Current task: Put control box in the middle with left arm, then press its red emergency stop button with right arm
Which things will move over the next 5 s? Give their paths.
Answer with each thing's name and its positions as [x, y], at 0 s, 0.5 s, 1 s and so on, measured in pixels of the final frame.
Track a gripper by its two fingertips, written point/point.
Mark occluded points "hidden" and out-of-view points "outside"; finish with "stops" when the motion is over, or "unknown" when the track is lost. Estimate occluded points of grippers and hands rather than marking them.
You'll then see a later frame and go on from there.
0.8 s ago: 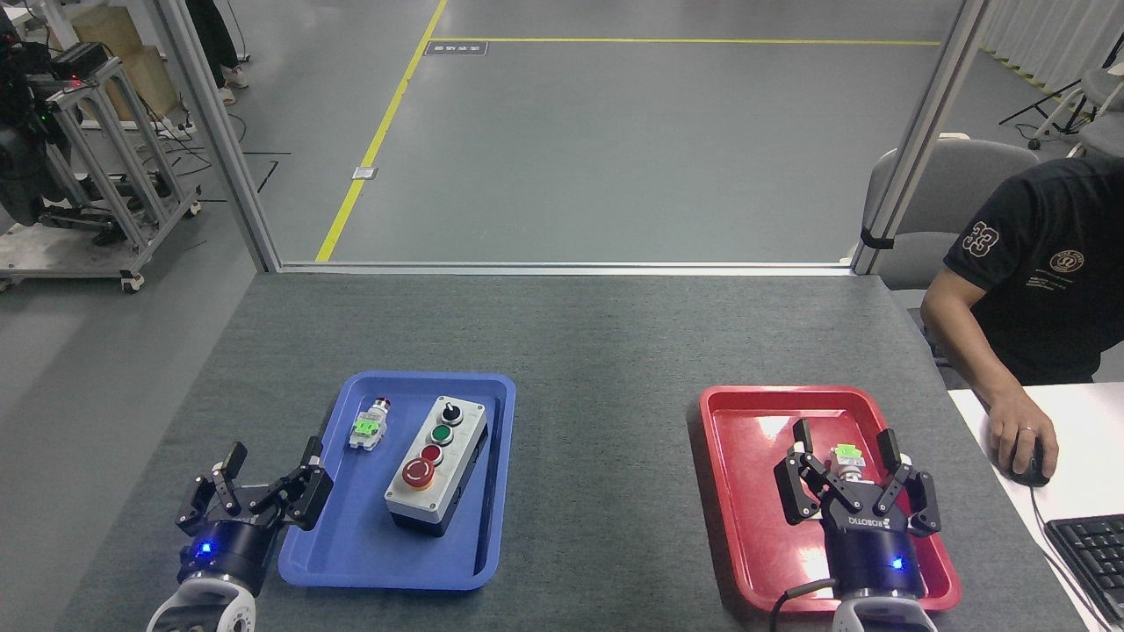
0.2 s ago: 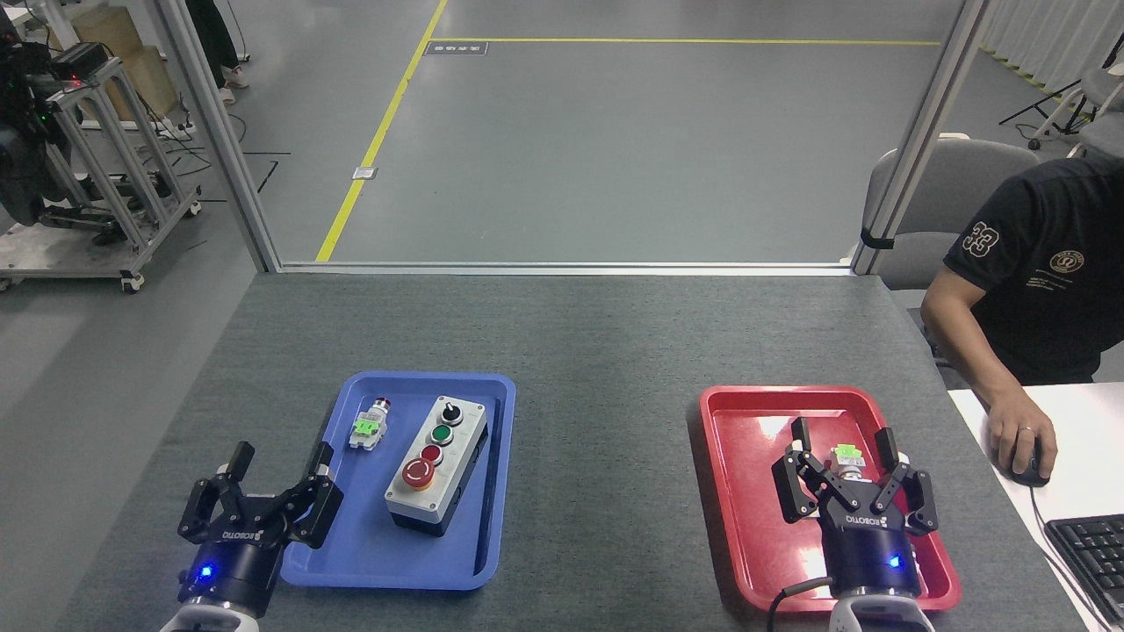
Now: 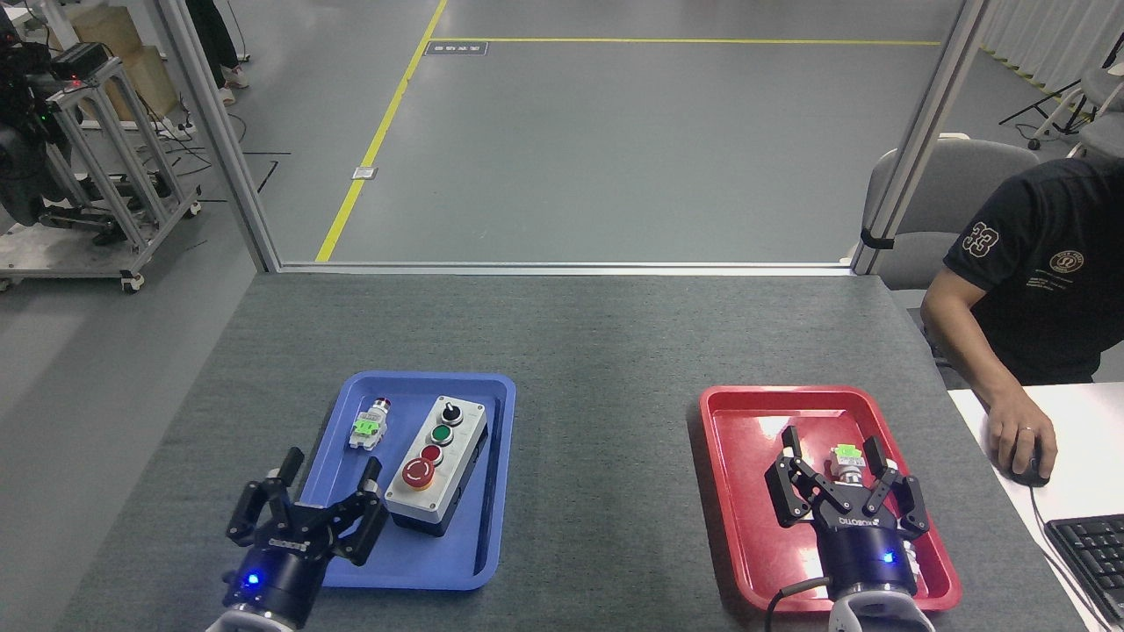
grey push-button control box: [436, 463] [436, 463] [436, 463] [434, 462] [437, 459] [445, 429] [486, 393] [610, 454] [622, 476] stops
robot's left gripper: [298, 450]/[368, 457] [360, 462]/[427, 472] [378, 462]/[442, 475] [385, 463]/[448, 476] [389, 474]/[450, 485] [438, 450]/[438, 450] [471, 400]/[471, 400] [614, 468]/[614, 468] [586, 448]/[644, 481] [559, 456]/[620, 488] [398, 414]/[461, 425]
robot's right gripper: [865, 438]/[790, 430] [864, 441]/[789, 433] [866, 441]/[791, 434] [865, 441]/[790, 433] [868, 438]/[792, 430] [876, 437]/[800, 428] [889, 433]/[812, 423] [900, 433]/[823, 422] [915, 422]/[837, 408] [888, 396]/[865, 392] [681, 376]/[681, 376]

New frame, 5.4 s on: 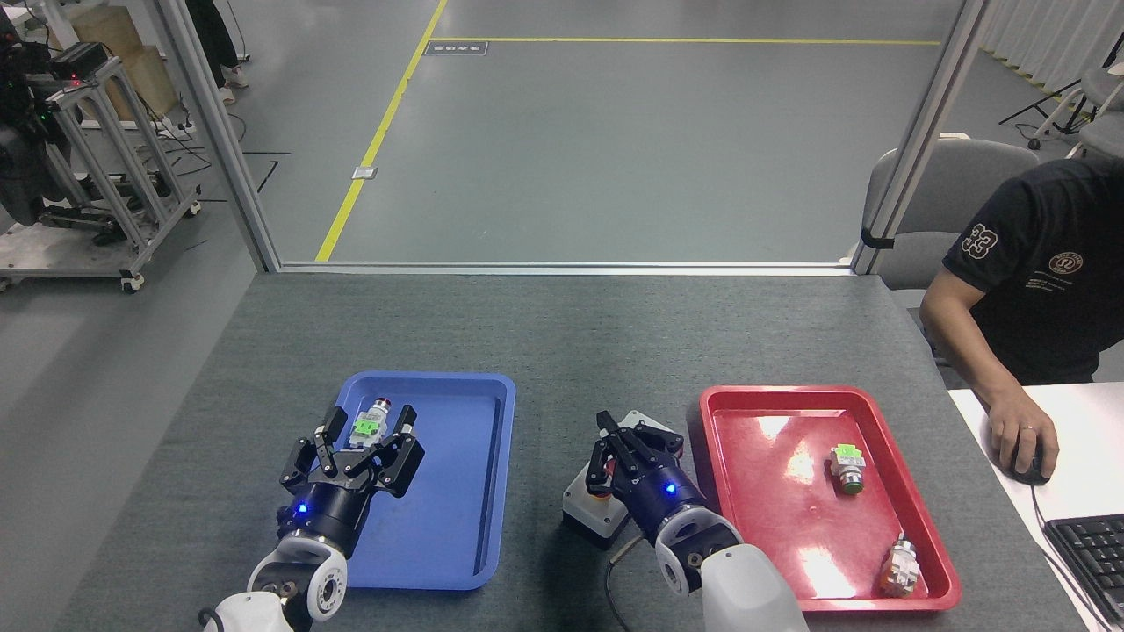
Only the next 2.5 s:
robot's left gripper: [341, 410]/[403, 406] [305, 419]/[368, 410] [266, 436]/[334, 433] [237, 439]/[309, 440] [213, 454]/[286, 452] [211, 453]/[283, 446]
robot's right gripper: [601, 420]/[601, 420] [576, 456]/[576, 456] [655, 394]/[592, 410] [828, 393]/[761, 387] [885, 435]/[809, 425] [875, 437]/[800, 427]

